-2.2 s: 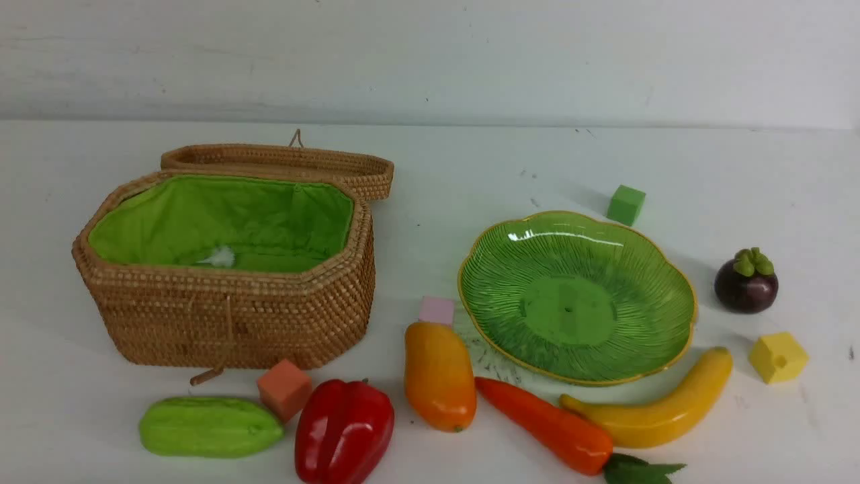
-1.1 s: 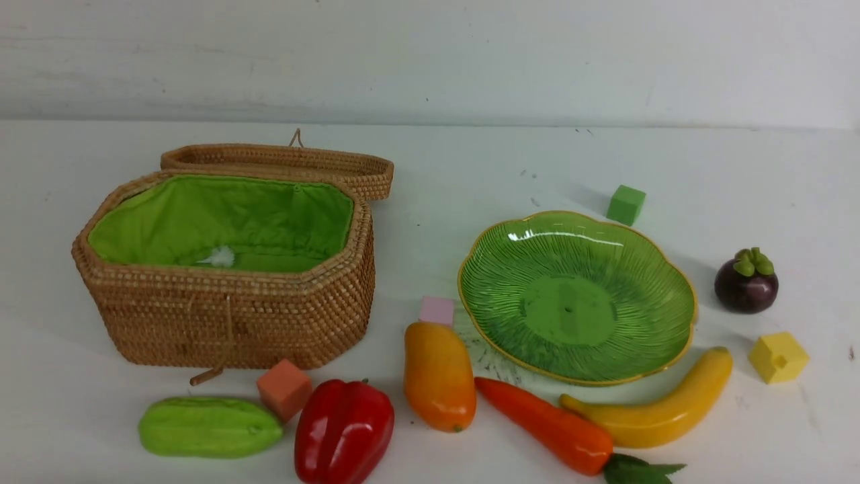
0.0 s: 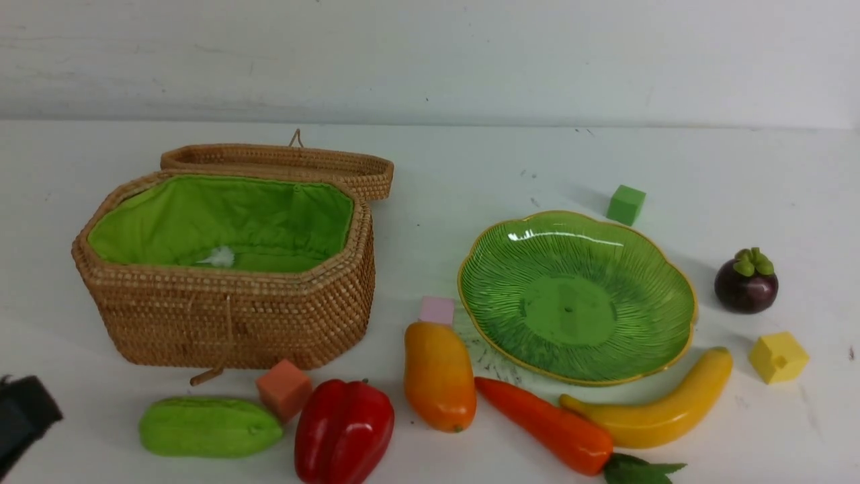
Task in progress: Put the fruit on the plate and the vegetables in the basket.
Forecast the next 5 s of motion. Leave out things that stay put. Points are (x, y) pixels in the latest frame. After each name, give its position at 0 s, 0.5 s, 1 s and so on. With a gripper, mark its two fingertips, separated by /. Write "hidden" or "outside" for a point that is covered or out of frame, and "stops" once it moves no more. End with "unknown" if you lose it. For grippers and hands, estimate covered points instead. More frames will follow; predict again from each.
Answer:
light green cucumber: (211, 428) (211, 428) (211, 428) (211, 428) (211, 428) (211, 428) (195, 395) (185, 341) (202, 198) hidden hidden
robot's left gripper: (38, 402)/(38, 402) (177, 441)/(177, 441) (197, 441)/(198, 441) (145, 479)/(145, 479) (163, 446)/(168, 482) (212, 398)/(212, 463) (207, 439)/outside (164, 270)/(183, 325) (198, 178)/(217, 222) (173, 160)/(204, 228) (199, 263)/(209, 265)

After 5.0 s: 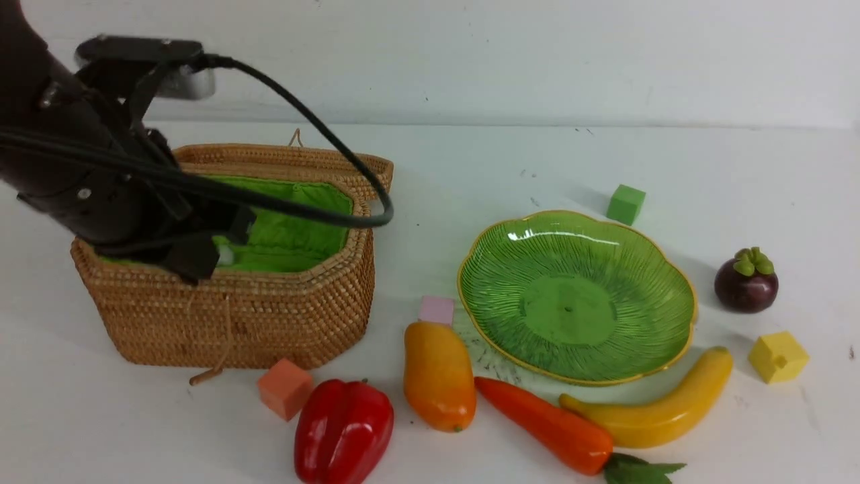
red bell pepper: (344, 432) (344, 432) (347, 431) (352, 430) (358, 416) (371, 382) (368, 382) (374, 386) (379, 380) (384, 372) (381, 367)
orange-yellow mango: (439, 376) (439, 376) (439, 376) (439, 376) (443, 375) (451, 372) (448, 375) (447, 375) (453, 375) (460, 374) (461, 374)
robot's left gripper: (199, 263)/(209, 265) (311, 468)/(320, 470) (291, 449)/(375, 459) (299, 463)/(375, 475) (312, 437)/(384, 450) (333, 434)/(373, 443) (318, 461)/(352, 464) (343, 404)/(421, 406) (335, 407)/(409, 405) (353, 396)/(413, 394) (356, 398)/(412, 398)

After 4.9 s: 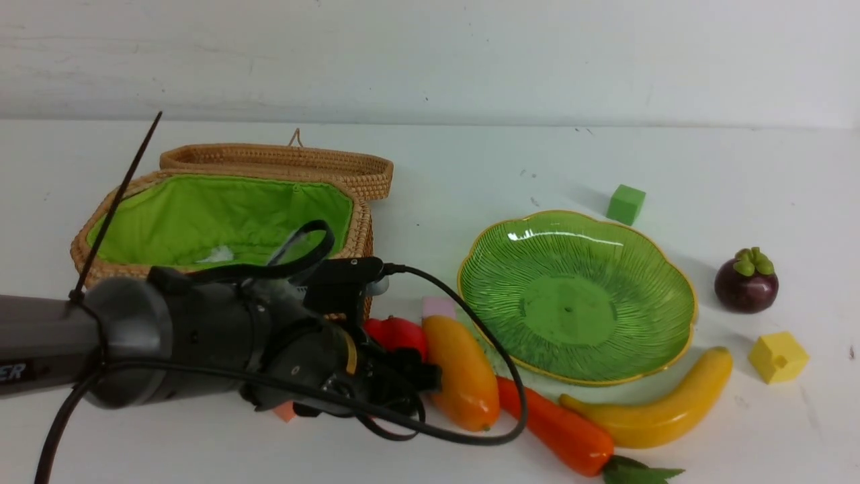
red bell pepper: (384, 364) (369, 383) (368, 390) (331, 254) (213, 168) (215, 210) (243, 250) hidden hidden hidden (238, 250)
robot's left gripper: (357, 398)/(413, 398) (328, 413)/(387, 415) (335, 457)/(398, 466) (278, 256)/(337, 296) (144, 199)/(200, 231) (122, 186)/(197, 228) (227, 233)/(266, 245) (407, 391)/(408, 391) (464, 424)/(478, 429) (424, 386)/(505, 384) (428, 375)/(499, 373)

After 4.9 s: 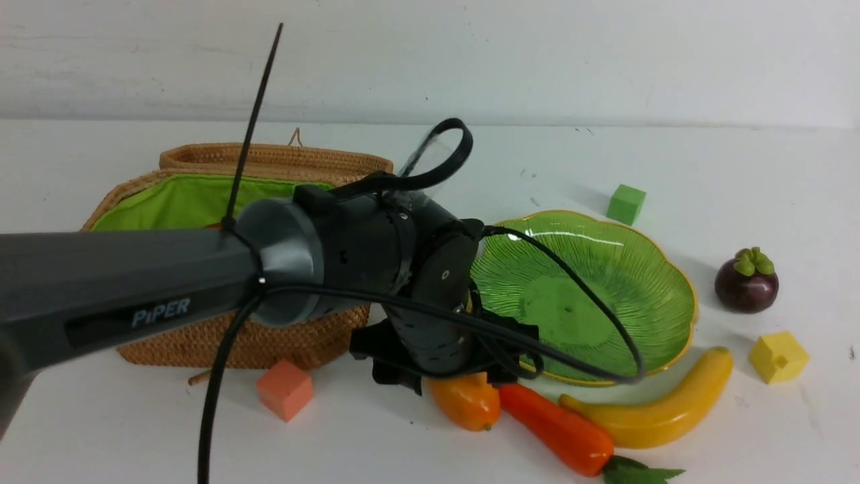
orange-yellow mango: (461, 374) (461, 374) (461, 374) (461, 374) (461, 374) (458, 375) (445, 379) (428, 395) (427, 396) (450, 359) (572, 245)
robot's left gripper: (425, 380)/(497, 378) (430, 372)/(499, 371) (407, 392)/(477, 395) (409, 388)/(478, 394) (414, 384)/(483, 389) (424, 358)/(491, 365) (425, 356)/(489, 365) (405, 407)/(468, 424) (402, 416)/(457, 434) (414, 384)/(475, 408) (533, 263)/(589, 283)

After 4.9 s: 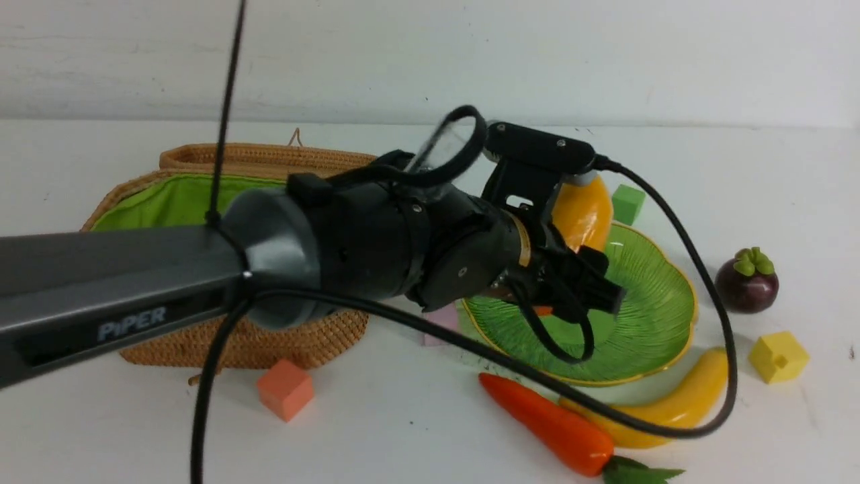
orange-yellow mango: (574, 239) (566, 266) (555, 266) (545, 266) stops
orange carrot with green leaves: (570, 433) (570, 433) (570, 433) (570, 433) (570, 433) (570, 433) (568, 434) (566, 436) (566, 444) (440, 316) (325, 238)
robot's left gripper: (532, 264)/(591, 285) (530, 285)/(580, 304) (525, 276)/(586, 294) (512, 202)/(513, 202) (271, 393)/(271, 393) (127, 435)/(127, 436) (156, 433)/(156, 433) (156, 432)/(156, 432) (156, 432)/(156, 432) (107, 355)/(107, 355) outside
robot's right gripper: outside outside outside outside (720, 477)/(736, 455) (579, 434)/(608, 413) (552, 443)/(588, 417) (549, 466)/(584, 440) (549, 472)/(580, 449) (490, 416)/(522, 385) (225, 198)/(255, 162)

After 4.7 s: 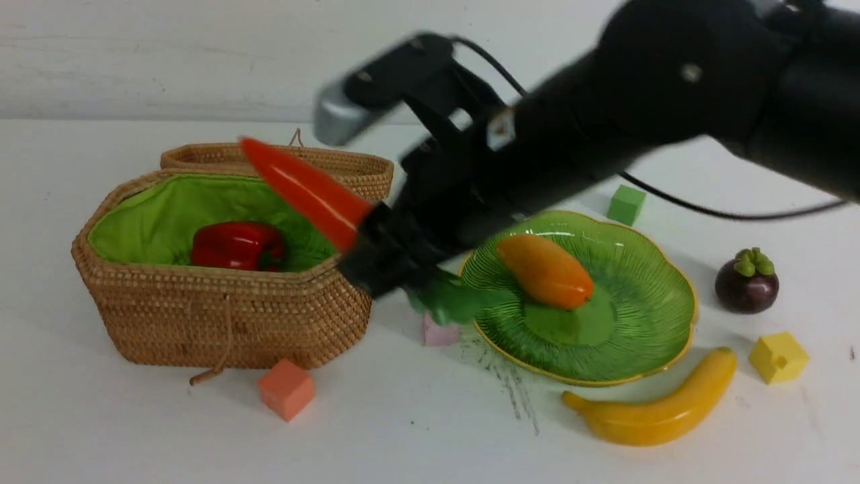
orange carrot with green leaves: (356, 227) (305, 246) (253, 264) (239, 269) stops
yellow banana: (662, 409) (662, 409) (662, 409) (662, 409) (662, 409) (662, 409) (666, 420) (678, 445) (725, 439) (671, 270) (634, 296)
robot's left gripper: outside outside outside (117, 404)/(117, 404) (129, 409)/(129, 410) (130, 410)/(131, 411) (133, 415)/(134, 415) (138, 424)/(138, 425) (139, 418)/(139, 419) (141, 382)/(142, 383) (141, 380)/(143, 381)
robot's right gripper: (362, 283)/(395, 247) (216, 211)/(244, 176) (272, 198)/(320, 148) (653, 174)/(654, 173) (692, 387)/(758, 416) (662, 385)/(713, 409) (675, 388)/(725, 416) (677, 411)/(718, 431) (722, 449)/(763, 462) (659, 228)/(692, 232) (621, 267)/(649, 266)

